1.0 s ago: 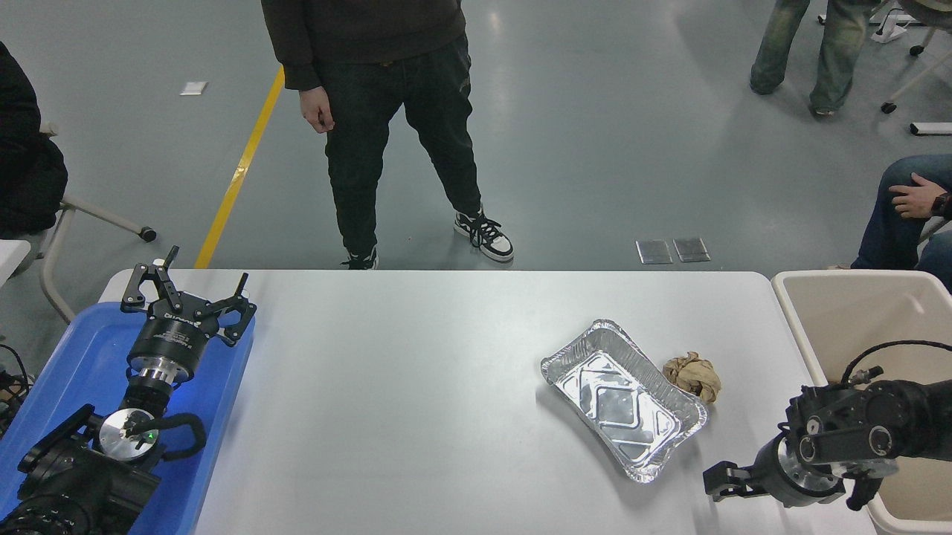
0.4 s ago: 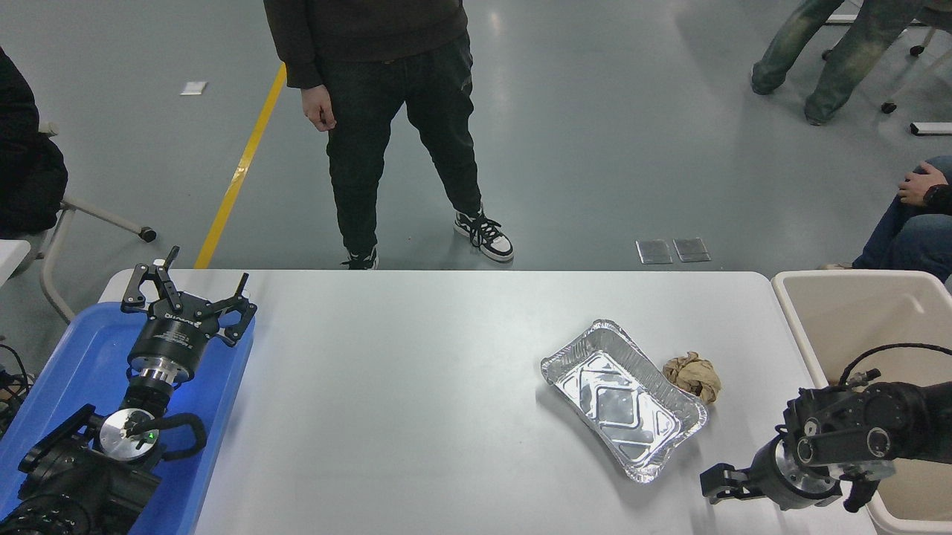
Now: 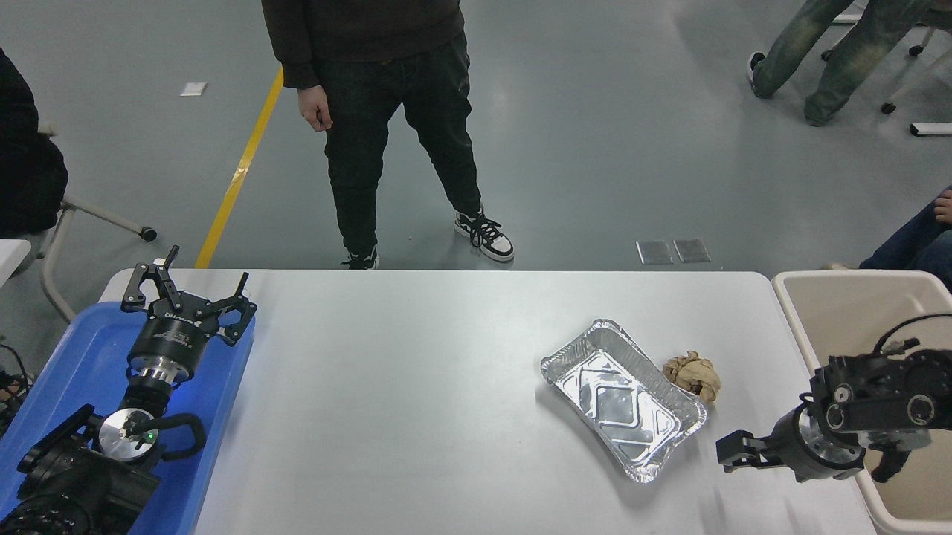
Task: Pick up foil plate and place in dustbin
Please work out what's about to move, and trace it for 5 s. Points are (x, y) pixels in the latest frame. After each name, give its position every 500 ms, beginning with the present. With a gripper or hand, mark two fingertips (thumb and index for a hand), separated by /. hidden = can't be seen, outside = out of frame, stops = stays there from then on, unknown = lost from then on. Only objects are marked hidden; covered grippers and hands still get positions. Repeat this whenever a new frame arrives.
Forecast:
foil plate: (622, 400) (622, 400) (622, 400) (622, 400) (622, 400) (622, 400) (622, 400) (622, 400) (635, 382) (665, 307) (711, 202)
left hand: (329, 122)/(321, 131) (293, 122)/(286, 132) (246, 129)/(241, 138) (253, 155)/(244, 167) (242, 130)/(240, 141) (251, 109)/(254, 122) (198, 89)/(186, 107) (194, 96)/(202, 113) (213, 139)/(210, 152) (379, 131)/(372, 145) (378, 107)/(370, 123)
right hand: outside (461, 94)/(470, 101) (441, 66)/(450, 69) (404, 69)/(410, 77) (406, 92)/(416, 101) outside (399, 120)/(409, 129) outside (556, 85)/(564, 91) (527, 80)/(532, 86) (525, 56)/(526, 66)
robot's right gripper: (730, 468)/(797, 478) (775, 395)/(849, 409) (755, 300)/(841, 310) (739, 262)/(832, 272) (689, 293)/(768, 321) (669, 414)/(737, 447) (653, 437)/(709, 467) (669, 452)/(669, 452) (678, 439)/(678, 439) (741, 341)/(741, 341) (799, 228)/(799, 228)

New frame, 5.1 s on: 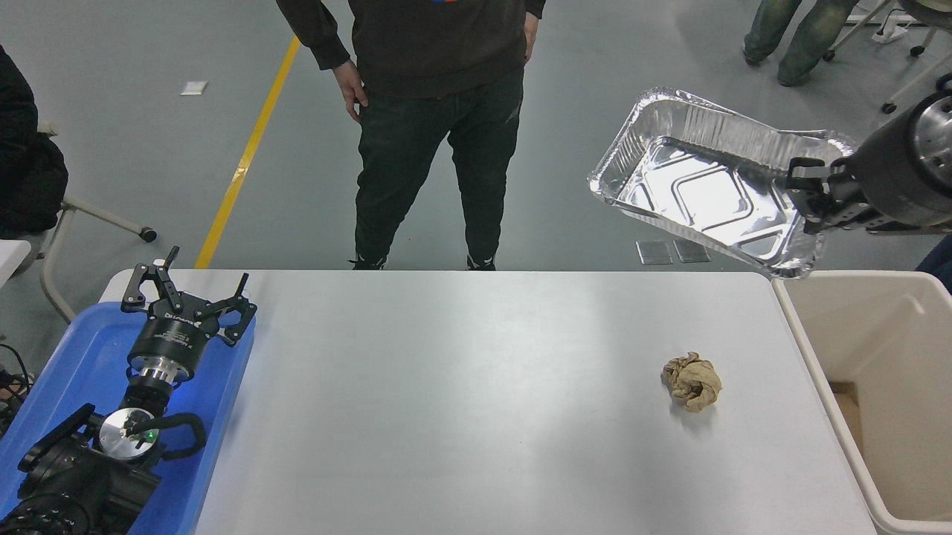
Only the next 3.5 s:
foil plate: (720, 181) (903, 193) (951, 264) (951, 351) (951, 401) hidden hidden hidden
left hand: (366, 103)/(357, 119) (353, 55)/(347, 70) (334, 29)/(327, 60) (323, 40)/(309, 67) (321, 71)/(303, 83) (326, 82)/(303, 86) (329, 88)/(306, 89) (333, 91)/(309, 92)
right hand: (527, 51)/(527, 61) (518, 18)/(518, 36) (476, 53)/(482, 62) (452, 65)/(461, 73) (445, 73)/(454, 81) (445, 77)/(454, 84) stops
robot's right gripper: (819, 224)/(819, 224) outside outside outside outside (940, 403)/outside (866, 254)/(920, 301) (689, 291)/(764, 306)

